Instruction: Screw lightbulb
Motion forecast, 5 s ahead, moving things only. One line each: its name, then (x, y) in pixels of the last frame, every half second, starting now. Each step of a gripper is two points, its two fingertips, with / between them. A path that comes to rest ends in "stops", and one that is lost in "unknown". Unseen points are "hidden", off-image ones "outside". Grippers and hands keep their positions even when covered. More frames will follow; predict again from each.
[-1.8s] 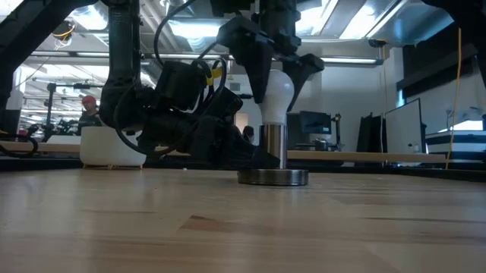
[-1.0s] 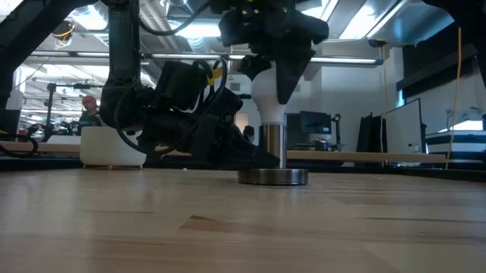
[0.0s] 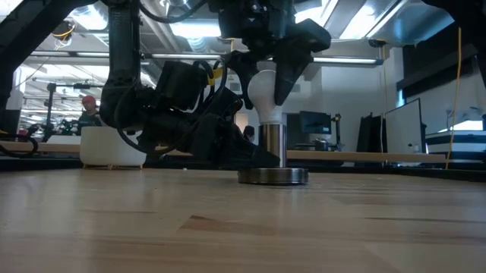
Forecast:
robot's right gripper: (278, 106)/(250, 110) (278, 103)/(252, 110) (273, 94)/(247, 102) (270, 46)/(279, 71) (252, 46)/(296, 60) (227, 54)/(269, 73) (229, 43)/(271, 69) (254, 65)/(298, 76) (255, 107)/(299, 112) (262, 111)/(289, 114) (282, 108)/(273, 115)

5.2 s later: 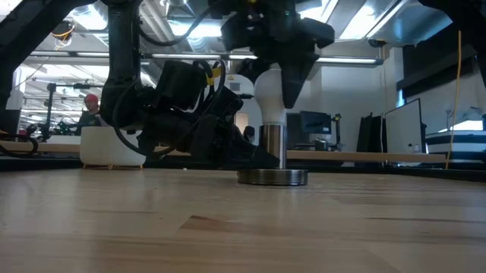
white light bulb: (274, 101) (276, 96) (273, 99) (275, 99) (276, 100) (277, 100) (279, 100) (281, 96) (300, 81) (319, 67) (324, 113)
robot's right gripper: (288, 110)/(268, 115) (294, 102)/(269, 105) (290, 102)/(264, 110) (276, 90)/(299, 105) (254, 100)/(297, 106) (261, 99)/(287, 106) (277, 97)/(273, 107) (298, 98)/(268, 98) (280, 59)/(272, 66) (305, 48)/(317, 54) (309, 113)/(323, 118)

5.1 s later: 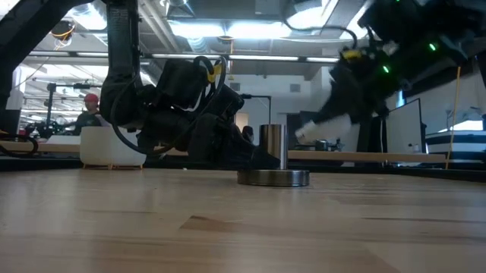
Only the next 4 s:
white light bulb: (324, 125) (334, 159) (330, 163) stops
robot's left gripper: (276, 179)/(272, 179) (275, 179)/(272, 179) (275, 179)/(272, 179) (276, 177)/(272, 177) (276, 165)/(273, 158) (261, 118)/(256, 104) (227, 17)/outside (195, 29)/(183, 2) (163, 41)/(144, 12)
robot's right gripper: (313, 120)/(326, 125) (325, 157)/(336, 156) (322, 164)/(333, 162) (303, 132)/(317, 136) (294, 94)/(306, 108) (293, 90)/(305, 106) (297, 80)/(301, 105) outside/(291, 21) outside/(342, 34)

